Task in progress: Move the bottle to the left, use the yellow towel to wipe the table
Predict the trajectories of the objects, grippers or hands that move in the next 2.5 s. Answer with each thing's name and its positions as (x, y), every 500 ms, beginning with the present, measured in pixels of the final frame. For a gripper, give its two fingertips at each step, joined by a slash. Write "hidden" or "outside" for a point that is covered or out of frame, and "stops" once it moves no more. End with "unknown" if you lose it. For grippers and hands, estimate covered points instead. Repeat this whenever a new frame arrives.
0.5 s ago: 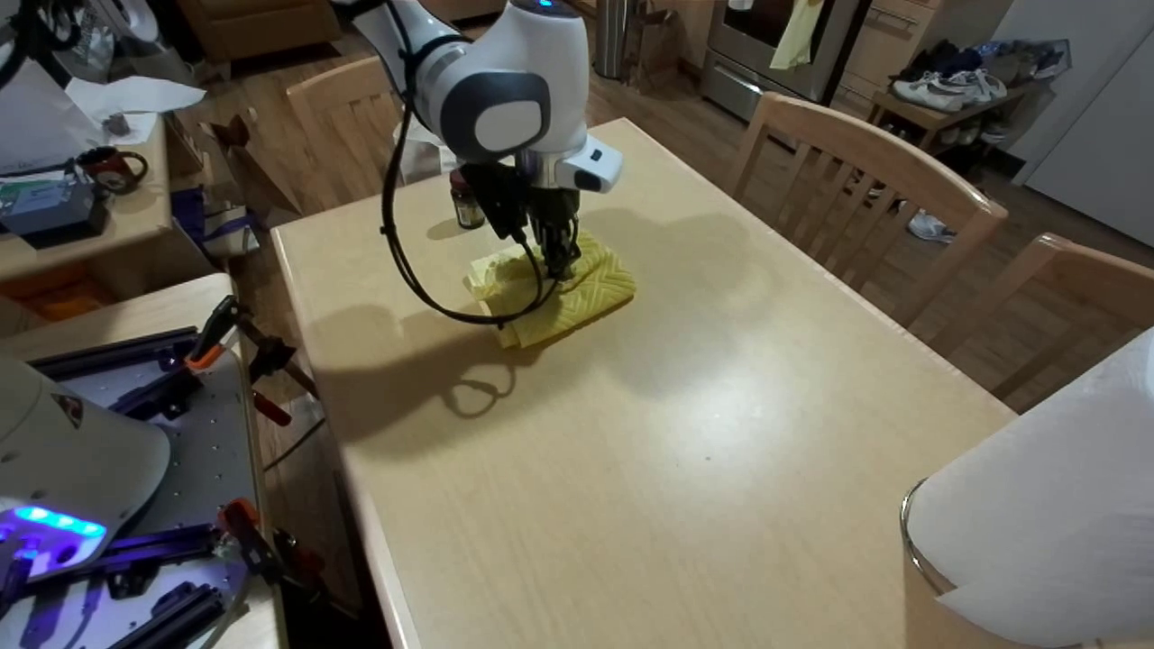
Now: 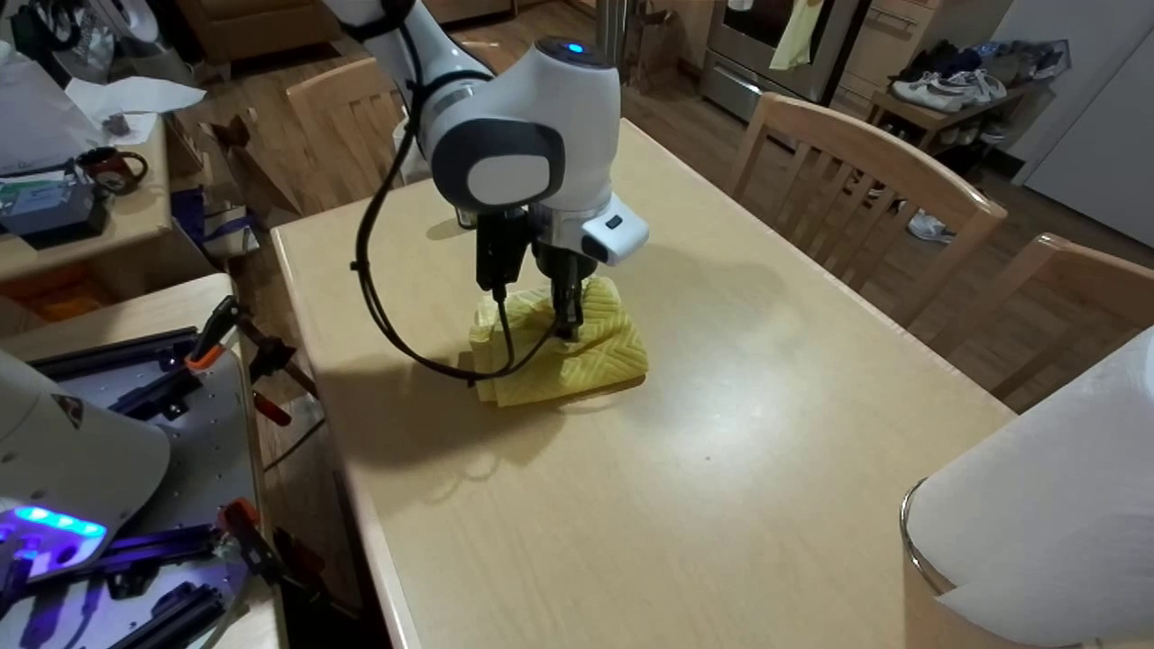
yellow towel: (559, 343) (550, 324) (528, 290) (515, 276) stops
gripper: (563, 335)/(563, 331) (560, 335)/(560, 331) (525, 268)/(524, 265) (521, 270)/(508, 255) (563, 257)/(529, 232) (567, 205)/(525, 175)

